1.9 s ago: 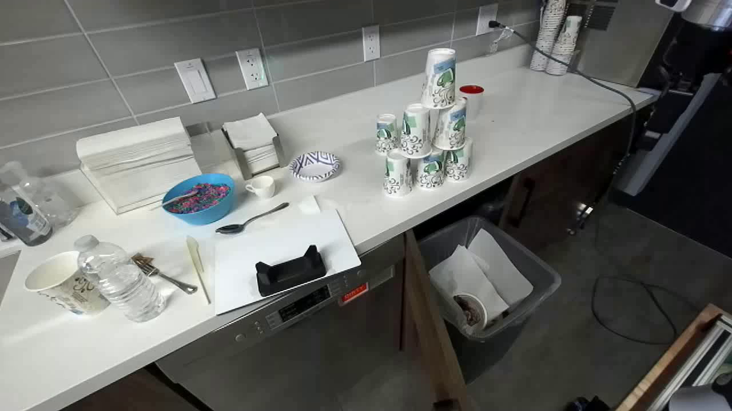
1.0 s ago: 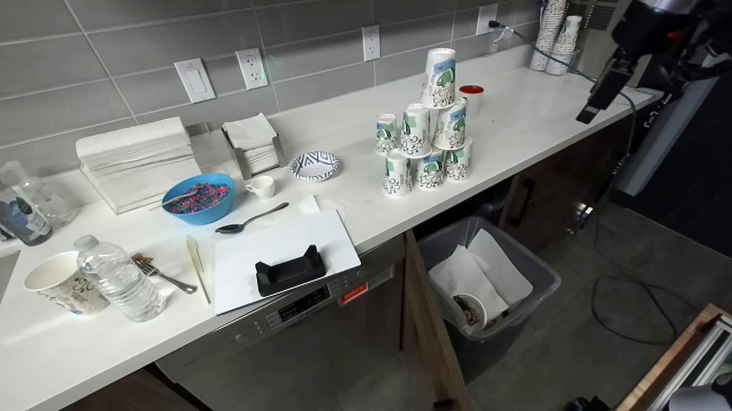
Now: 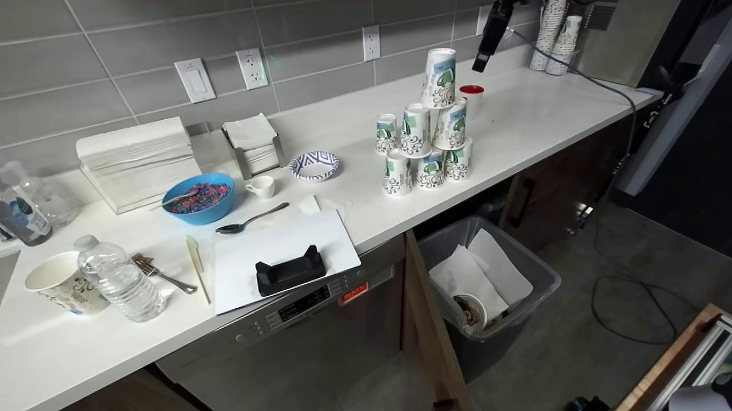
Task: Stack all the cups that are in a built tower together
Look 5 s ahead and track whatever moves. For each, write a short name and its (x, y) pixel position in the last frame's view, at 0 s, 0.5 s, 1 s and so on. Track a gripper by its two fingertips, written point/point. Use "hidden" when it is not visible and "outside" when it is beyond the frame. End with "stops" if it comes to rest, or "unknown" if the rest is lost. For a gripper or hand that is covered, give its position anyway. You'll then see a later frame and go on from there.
patterned paper cup: (439, 79) (439, 79) (439, 79) (439, 78) (438, 74) (448, 61) (456, 74) (455, 93) (452, 114) (452, 120) (451, 120)
gripper: (485, 48)/(479, 69) (463, 44)/(451, 60) (457, 40)/(442, 57) (450, 50)/(437, 64) (447, 50)/(436, 62) (458, 33)/(447, 47) (465, 49)/(454, 62) (466, 57)/(452, 71) (467, 63)/(451, 79) (466, 81)/(451, 96) (463, 95)/(452, 107)

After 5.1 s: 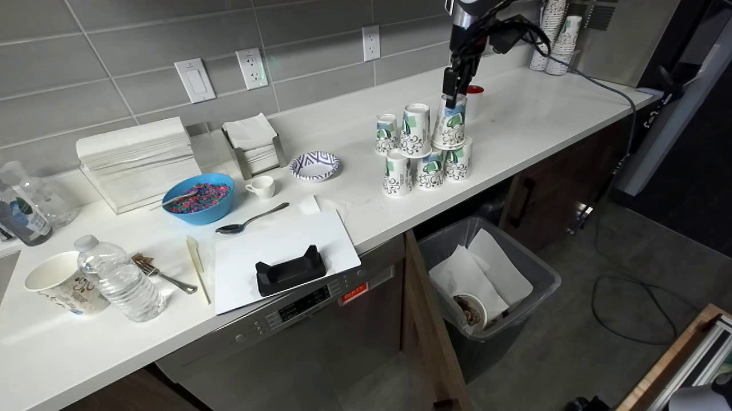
patterned paper cup: (451, 120) (447, 101) (444, 83) (437, 67) (425, 66) (421, 76) (419, 86) (417, 108) (416, 121) stops
patterned paper cup: (450, 123) (446, 105) (443, 87) (436, 72) (424, 71) (420, 80) (418, 90) (416, 113) (415, 126) stops
gripper: (462, 96)/(452, 106) (457, 85)/(447, 96) (457, 54)/(448, 67) (451, 36)/(442, 51) (438, 35)/(430, 51) (432, 46)/(425, 61) (430, 48)/(424, 62) (427, 51)/(418, 71) (423, 69)/(415, 88) (420, 89)/(413, 108) (417, 100)/(412, 113)

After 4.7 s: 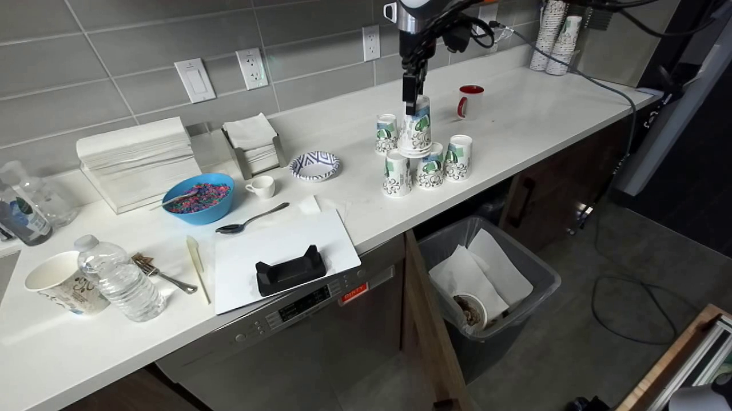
patterned paper cup: (416, 121) (415, 120) (424, 110) (433, 101) (435, 115) (432, 148) (431, 154) (431, 154) (431, 154) (431, 151) (430, 146)
patterned paper cup: (415, 126) (414, 125) (423, 115) (431, 106) (434, 120) (432, 152) (431, 158) (431, 158) (431, 158) (431, 154) (430, 150)
patterned paper cup: (415, 130) (414, 129) (422, 119) (430, 110) (433, 124) (431, 156) (430, 162) (430, 162) (430, 162) (430, 159) (429, 154)
gripper: (419, 95)/(412, 112) (417, 98)/(412, 111) (423, 77)/(417, 90) (438, 78)/(431, 91) (439, 89)/(433, 102) (441, 94)/(433, 111) (440, 101)/(432, 118) (433, 112)/(425, 130) (434, 121)/(427, 137) (434, 130)/(428, 144) (433, 136)/(428, 147)

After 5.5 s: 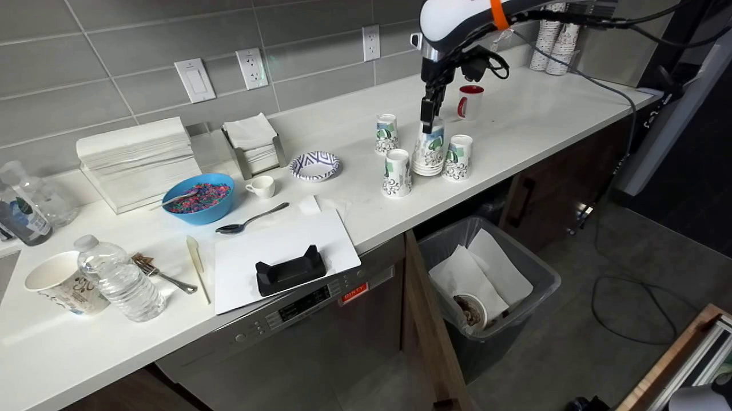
patterned paper cup: (430, 142) (436, 116) (453, 100) (465, 101) (466, 108) (462, 142) (461, 145) (461, 145) (461, 145) (458, 145) (448, 140)
patterned paper cup: (429, 145) (435, 120) (452, 105) (464, 106) (465, 113) (460, 145) (460, 148) (460, 148) (459, 148) (457, 148) (447, 143)
patterned paper cup: (429, 150) (434, 124) (451, 109) (462, 110) (464, 116) (460, 148) (460, 152) (460, 152) (459, 152) (457, 152) (447, 148)
patterned paper cup: (428, 153) (433, 128) (449, 114) (461, 115) (463, 121) (459, 152) (459, 155) (459, 155) (458, 155) (456, 155) (446, 151)
gripper: (434, 121)/(428, 132) (442, 94)/(435, 106) (460, 76)/(452, 88) (471, 78)/(462, 90) (472, 85)/(464, 97) (472, 91)/(461, 107) (468, 105)/(457, 120) (464, 114)/(452, 129) (465, 118)/(454, 133) (465, 126)/(457, 136) (453, 119)/(446, 130)

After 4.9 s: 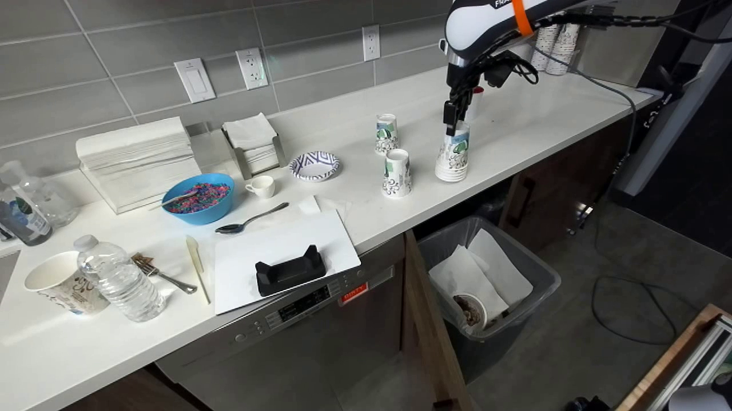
patterned paper cup: (455, 144) (437, 123) (424, 113) (413, 114) (406, 118) (401, 119) (399, 117) (395, 117) (392, 120) stops
patterned paper cup: (454, 147) (436, 128) (423, 117) (412, 118) (405, 122) (401, 123) (399, 122) (395, 121) (392, 124) stops
patterned paper cup: (453, 152) (436, 131) (423, 121) (412, 122) (405, 126) (400, 127) (397, 125) (394, 125) (391, 128) stops
patterned paper cup: (453, 155) (435, 136) (422, 125) (411, 126) (404, 130) (400, 131) (397, 130) (394, 129) (391, 132) stops
patterned paper cup: (452, 159) (433, 139) (421, 129) (411, 131) (404, 135) (399, 135) (397, 134) (394, 134) (391, 137) stops
gripper: (459, 123)/(451, 134) (440, 99)/(434, 113) (427, 83)/(422, 98) (415, 87)/(411, 102) (407, 91)/(404, 107) (402, 92)/(400, 107) (400, 88)/(398, 103) (396, 90)/(394, 105) (391, 94)/(389, 109) stops

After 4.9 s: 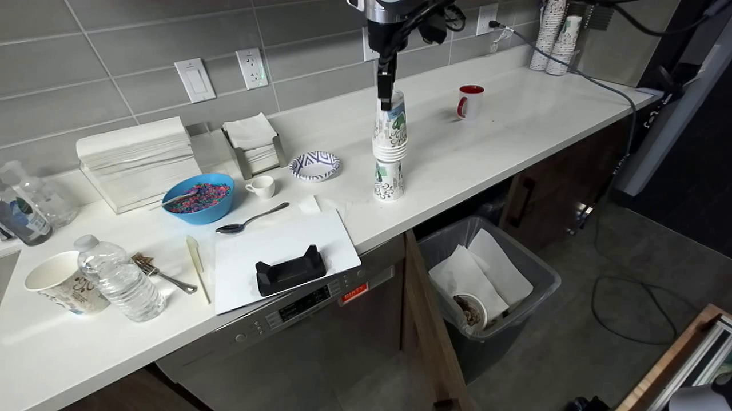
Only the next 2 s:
patterned paper cup: (390, 119) (389, 131) (389, 144) (389, 159) (389, 160)
patterned paper cup: (390, 123) (389, 136) (389, 148) (389, 162) (389, 163)
patterned paper cup: (390, 127) (389, 139) (389, 151) (389, 166) (389, 167)
patterned paper cup: (390, 131) (389, 143) (389, 155) (389, 169) (389, 170)
patterned paper cup: (389, 136) (389, 147) (389, 159) (389, 173) (389, 174)
gripper: (390, 91)/(388, 107) (389, 94)/(388, 109) (388, 92)/(387, 112) (389, 94)/(388, 117) (390, 105)/(388, 127)

